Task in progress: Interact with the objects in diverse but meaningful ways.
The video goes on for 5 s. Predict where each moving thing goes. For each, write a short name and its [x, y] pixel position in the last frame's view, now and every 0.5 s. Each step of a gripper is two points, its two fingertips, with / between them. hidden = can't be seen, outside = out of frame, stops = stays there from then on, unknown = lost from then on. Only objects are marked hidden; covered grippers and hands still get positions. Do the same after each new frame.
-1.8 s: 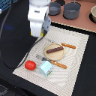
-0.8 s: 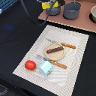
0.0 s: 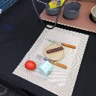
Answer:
yellow butter box: [57, 4] [59, 8] [63, 13] [66, 17] [67, 24] [67, 32] [67, 37] stops
gripper: [58, 0]/outside [61, 4]/[60, 1] [64, 10]/[63, 6] [68, 15]/[67, 11] [70, 22]/[70, 18] [67, 31]/[67, 27] [68, 37]/[68, 33] [75, 36]/[75, 27] [79, 26]/[79, 16] [78, 26]/[79, 17] [75, 33]/[75, 23]

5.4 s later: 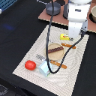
brown sausage: [55, 50] [55, 50] [55, 50] [55, 50] [55, 50] [55, 50] [55, 50] [55, 50] [54, 46] [48, 39] [45, 35]
gripper: [72, 36]/[73, 26] [66, 41]/[68, 31] [61, 46]/[59, 36] [60, 49]/[57, 39] [59, 51]/[56, 40] [58, 53]/[56, 42] [57, 51]/[56, 46] [57, 50]/[57, 48] [56, 46]/[56, 44] [52, 38]/[52, 36] [45, 33]/[45, 31]

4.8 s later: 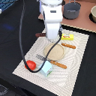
brown sausage: [45, 35] [44, 36] [44, 38] [42, 39] [42, 39] [41, 40] [40, 42] [39, 43] [39, 45] stops
gripper: [48, 34]/[47, 32] [45, 33]/[45, 31] [46, 37]/[45, 35] [44, 38]/[43, 36] [43, 38]/[42, 36] [43, 39]/[43, 37] [42, 41]/[42, 39] [41, 42]/[41, 40] [41, 44]/[40, 39] [43, 45]/[41, 35] [41, 40]/[41, 29]

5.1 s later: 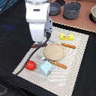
gripper: [40, 39]/[41, 28] [32, 43]/[39, 33] [23, 50]/[34, 40] [24, 55]/[35, 44] [28, 58]/[38, 47] [28, 65]/[38, 54] [28, 70]/[37, 58] [26, 70]/[34, 58] [25, 69]/[31, 61] [26, 69]/[31, 61] [32, 57]/[37, 49]

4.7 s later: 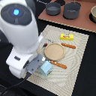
red tomato: hidden hidden [45, 27] [53, 16] [59, 11] [60, 17] [57, 22] [54, 25] [52, 27] stops
gripper: [28, 66]/[34, 58] [36, 48]/[40, 41] [44, 30]/[46, 24] [51, 19]/[52, 13] [57, 12]/[57, 7] [59, 18]/[58, 13] [56, 29]/[55, 24] [52, 25]/[50, 20] [53, 25]/[50, 17] [54, 24]/[52, 16] [53, 20]/[54, 12]

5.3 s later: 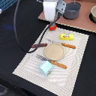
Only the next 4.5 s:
gripper: [52, 21]/[55, 13] [53, 29]/[57, 20] [50, 35]/[58, 25] [47, 38]/[59, 29] [40, 46]/[54, 38] [34, 54]/[49, 47] [35, 59]/[50, 51] [36, 65]/[48, 54] [37, 70]/[50, 60] [43, 72]/[54, 61]

